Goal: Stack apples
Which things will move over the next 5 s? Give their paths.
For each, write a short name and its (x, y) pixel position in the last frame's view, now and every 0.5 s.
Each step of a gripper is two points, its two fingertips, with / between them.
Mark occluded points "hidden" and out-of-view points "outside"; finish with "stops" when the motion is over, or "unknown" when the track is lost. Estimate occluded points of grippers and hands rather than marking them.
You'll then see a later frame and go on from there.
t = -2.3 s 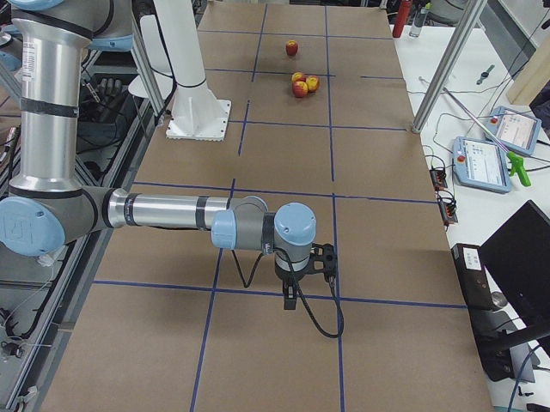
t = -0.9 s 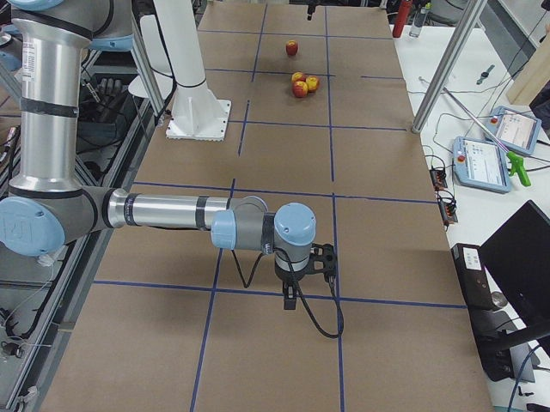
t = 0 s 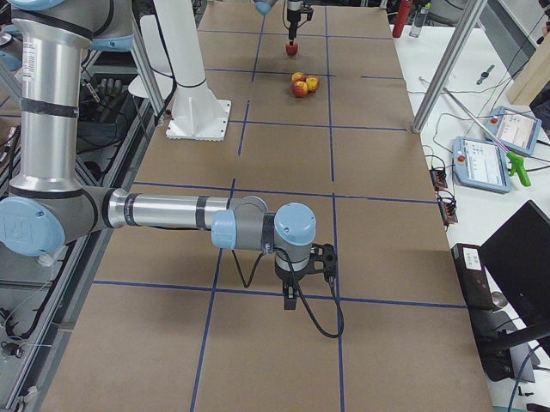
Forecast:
red apple: (292, 48) (292, 48) (292, 48) (292, 48) (292, 48) (292, 48) (299, 51) (307, 54) (306, 61) (303, 69) (302, 73)
right gripper: (291, 45)/(291, 40) (288, 45)/(289, 40) (289, 46)/(290, 41) (290, 49)/(290, 43) (290, 51)/(291, 45) (291, 51)/(291, 45) (298, 53)/(298, 48) (307, 56)/(307, 51) (306, 64)/(306, 58) (305, 72)/(305, 66) (304, 76)/(304, 70)

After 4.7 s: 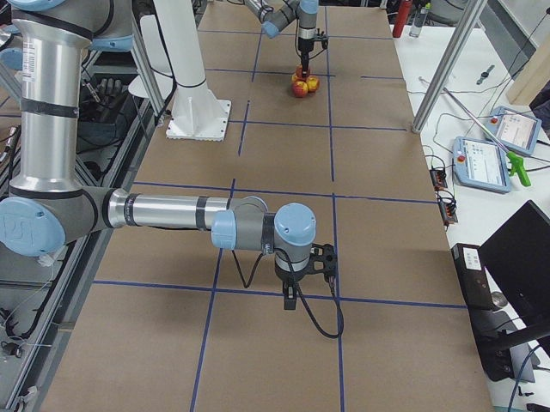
right gripper: (304, 76)/(304, 70) (304, 76)/(304, 70) (303, 77)/(303, 71) (304, 77)/(304, 71) (304, 77)/(304, 71) (305, 74)/(305, 67) (313, 51)/(313, 45) outside outside outside outside

